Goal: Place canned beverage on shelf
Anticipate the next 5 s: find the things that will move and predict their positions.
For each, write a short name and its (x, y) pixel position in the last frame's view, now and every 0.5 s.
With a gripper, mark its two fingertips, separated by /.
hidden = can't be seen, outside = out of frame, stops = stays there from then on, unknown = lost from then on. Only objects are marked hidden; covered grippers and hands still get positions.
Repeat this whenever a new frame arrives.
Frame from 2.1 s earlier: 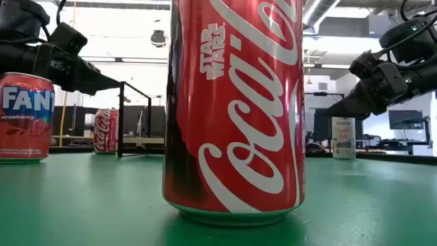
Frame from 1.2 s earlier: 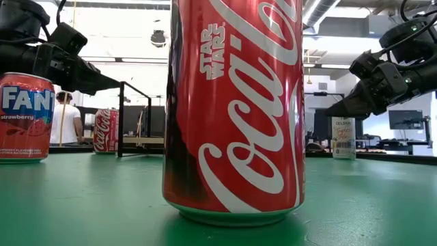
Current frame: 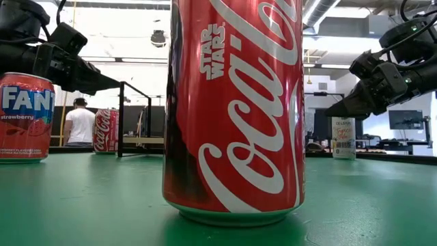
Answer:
red Coca-Cola can: (106, 131) (106, 131) (106, 131) (106, 131) (106, 131) (106, 131) (106, 131) (106, 131) (104, 129) (101, 125) (98, 120)
robot's left gripper: (119, 85)/(119, 85) (119, 85)/(119, 85) (118, 78)/(118, 78) (123, 45)/(123, 45) (120, 38)/(120, 38) (113, 64)/(120, 64) (105, 92)/(121, 92) (102, 106)/(117, 107) (104, 114)/(116, 114) (101, 114)/(110, 114) (97, 103)/(106, 103)
robot's right gripper: (327, 112)/(326, 113) (327, 112)/(326, 113) (327, 112)/(326, 113) (315, 73)/(314, 74) (294, 20)/(294, 22) (266, 5)/(266, 8) (265, 1)/(264, 4) stops

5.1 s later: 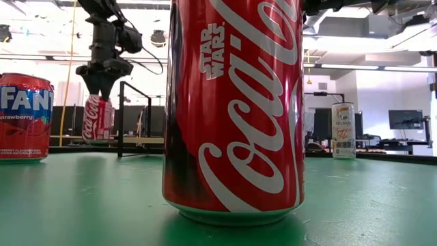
red Coca-Cola can: (97, 120) (113, 83) (152, 53) (160, 96) (158, 104) (156, 112) stops
robot's left gripper: (96, 99)/(105, 98) (107, 61)/(116, 61) (147, 34)/(154, 28) (159, 78)/(162, 74) (156, 91)/(158, 88) (157, 94)/(161, 90) (160, 97)/(164, 92) (169, 83)/(173, 79) (153, 31)/(158, 22) (132, 30)/(138, 20) (126, 30)/(132, 19)
robot's right gripper: (264, 2)/(264, 4) (264, 0)/(264, 3) (264, 0)/(264, 3) outside/(264, 2) outside/(264, 2) outside/(263, 2) (264, 0)/(263, 3) (263, 4)/(262, 6) (211, 33)/(211, 33) (169, 72)/(169, 72) (154, 99)/(155, 99)

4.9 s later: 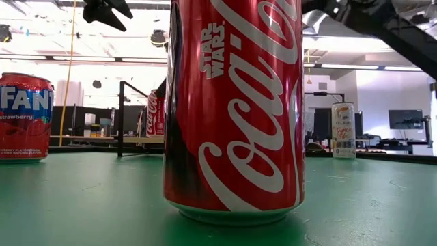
red Coca-Cola can: (159, 113) (160, 114) (161, 114) (161, 115) (161, 115) (161, 115) (162, 115) (164, 116) stops
robot's right gripper: (154, 95)/(155, 95) (159, 104)/(160, 104) (163, 103)/(163, 103) (156, 97)/(156, 98) (161, 99)/(161, 99) (147, 101)/(147, 101) (154, 102)/(155, 102) (158, 101)/(158, 101) (158, 101)/(158, 101) (161, 100)/(161, 100) (157, 100)/(157, 101)

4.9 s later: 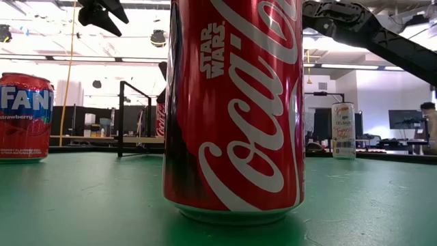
strawberry Fanta can: (22, 118) (22, 118) (22, 118) (22, 118) (22, 118) (22, 118) (22, 118) (63, 78) hidden hidden hidden
robot's left gripper: (122, 34)/(128, 23) (122, 33)/(127, 20) (102, 32)/(98, 10) (75, 44)/(60, 16) (65, 70)/(39, 50) (56, 88)/(17, 68) (45, 111)/(8, 98) (75, 74)/(52, 56) (180, 46)/(173, 36) (194, 98)/(190, 95) (193, 104)/(188, 100)
robot's right gripper: (157, 100)/(157, 100) (158, 93)/(159, 93) (212, 5)/(212, 5) outside outside outside outside stops

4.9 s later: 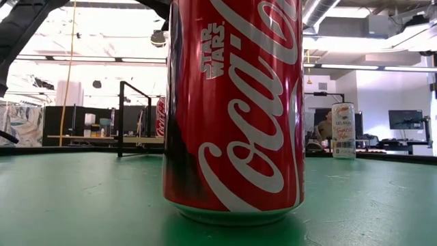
robot's left gripper: (195, 104)/(190, 100) (197, 101)/(192, 97) (194, 58)/(192, 49) (196, 83)/(206, 77) (193, 87)/(208, 83) (191, 99)/(206, 97) (188, 102)/(199, 101) (194, 102)/(196, 100) (196, 102)/(194, 99) (199, 101)/(194, 98) (201, 91)/(197, 88)
robot's right gripper: outside outside (248, 18)/(249, 18) (254, 25)/(254, 25) (259, 17)/(259, 17) (259, 16)/(259, 16) (259, 16)/(259, 16) (257, 14)/(257, 14) (255, 10)/(255, 10) stops

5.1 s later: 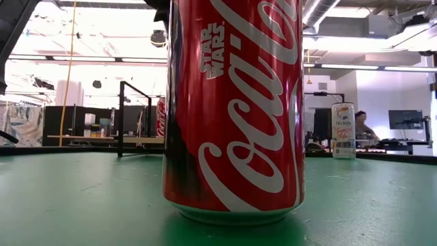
robot's left gripper: (201, 89)/(196, 85) (199, 75)/(196, 69) (162, 46)/(162, 34) (136, 12)/outside (119, 17)/outside (115, 36)/(114, 32) (119, 56)/(119, 56) (119, 65)/(119, 65) stops
robot's right gripper: (256, 11)/(256, 11) (255, 15)/(255, 16) (210, 41)/(210, 41) (196, 53)/(196, 53) (198, 55)/(198, 56) (198, 88)/(198, 89) (197, 90)/(197, 90) (199, 91)/(199, 92) (198, 98)/(199, 98) (195, 103)/(195, 103) (195, 101)/(195, 102)

